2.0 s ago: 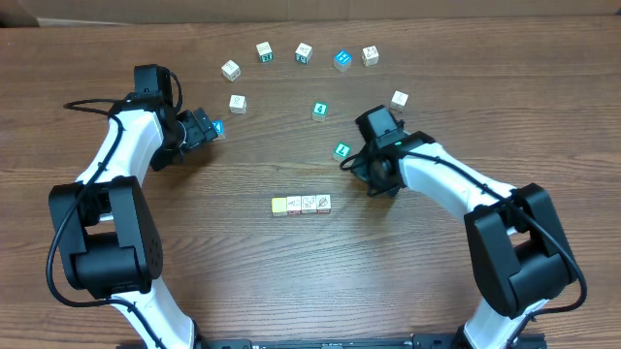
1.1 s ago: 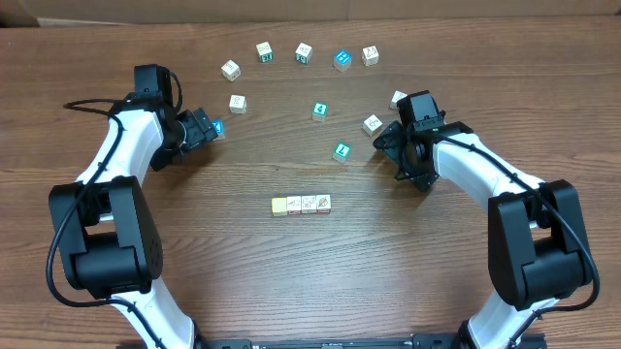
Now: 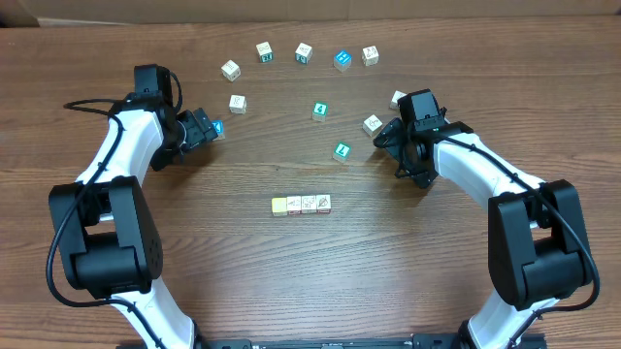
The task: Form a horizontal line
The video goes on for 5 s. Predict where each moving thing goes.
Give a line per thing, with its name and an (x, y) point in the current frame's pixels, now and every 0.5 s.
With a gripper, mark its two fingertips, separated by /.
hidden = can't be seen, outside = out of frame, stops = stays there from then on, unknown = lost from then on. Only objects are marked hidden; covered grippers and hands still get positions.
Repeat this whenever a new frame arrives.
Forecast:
robot's left gripper: (172, 157)/(209, 135) (172, 157)/(209, 135) (172, 157)/(209, 135) (172, 157)/(209, 135) (172, 157)/(209, 135) (172, 157)/(209, 135) (173, 157)/(210, 135) (153, 125)/(194, 100) (138, 111)/(182, 85) (124, 114)/(170, 87) (118, 144)/(168, 122)

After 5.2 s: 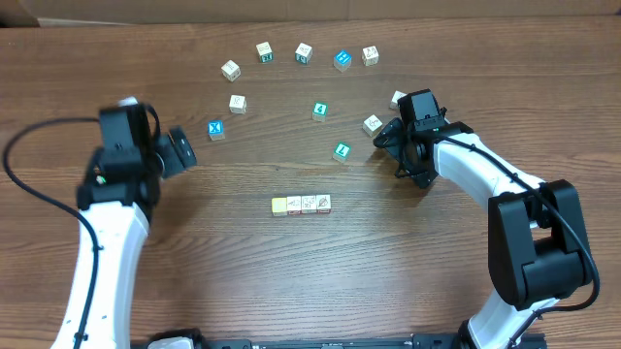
robot's left gripper: (131, 165)/(179, 146) (164, 193)/(210, 183) (171, 213)/(216, 204) (174, 231)/(219, 223) (163, 221)/(211, 213) (152, 206)/(206, 202) stops

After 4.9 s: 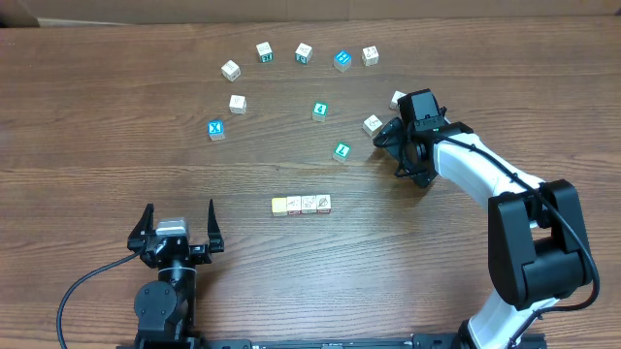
robot's right gripper: (384, 140)/(415, 169) (376, 144)/(416, 156) (382, 166)/(421, 158) (388, 177)/(427, 168) (389, 181)/(428, 172) (392, 187)/(433, 177) (395, 203)/(436, 192) (402, 206)/(444, 196) (409, 200)/(452, 189) (409, 209)/(452, 197) (412, 215)/(457, 203)

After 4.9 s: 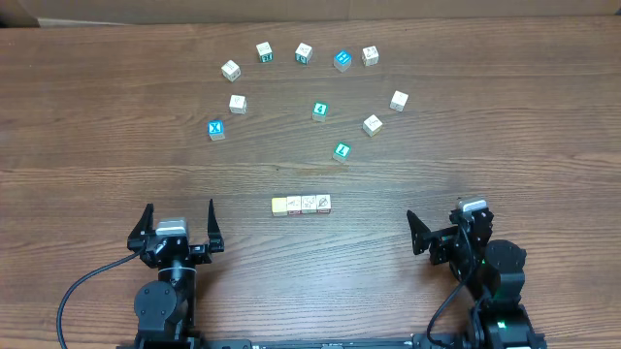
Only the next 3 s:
robot's right gripper: (411, 214)/(455, 201) (416, 210)/(462, 198) (419, 207)/(467, 193) (425, 203)/(476, 189) stops

